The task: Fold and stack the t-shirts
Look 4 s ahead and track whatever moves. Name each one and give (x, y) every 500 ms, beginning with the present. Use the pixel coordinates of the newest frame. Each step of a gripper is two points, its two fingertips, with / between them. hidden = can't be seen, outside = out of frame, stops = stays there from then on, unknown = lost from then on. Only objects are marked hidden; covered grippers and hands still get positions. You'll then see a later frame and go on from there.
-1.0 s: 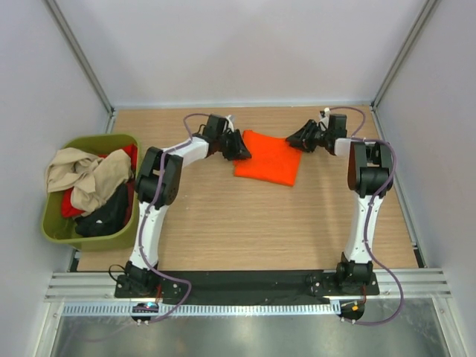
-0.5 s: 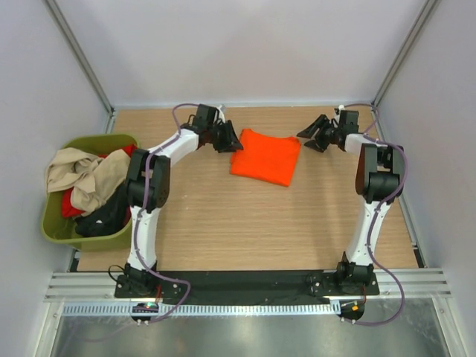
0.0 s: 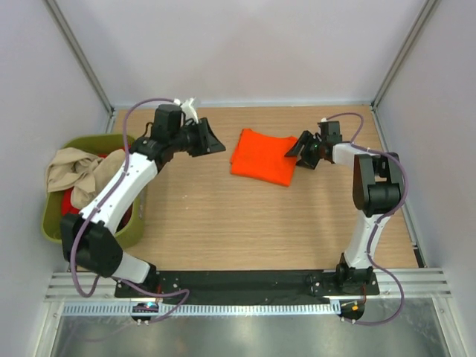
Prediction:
folded orange t-shirt: (266, 157) (270, 155) (297, 146) (328, 134) (341, 129) stops
robot's left gripper: (218, 149)/(224, 148) (203, 174)/(210, 173) (203, 183)/(209, 182) (207, 183)/(214, 181) (210, 177)/(216, 175) (208, 174)/(216, 172) (193, 166)/(213, 164) (182, 174)/(202, 172) (182, 175)/(201, 173)
robot's right gripper: (287, 156)/(297, 164) (291, 159)/(292, 160) (320, 140)/(321, 141) (351, 126)/(352, 127) (359, 123)/(367, 125) (356, 107)/(378, 115) (312, 144)/(335, 155) (311, 166)/(333, 174) (310, 167)/(331, 174)

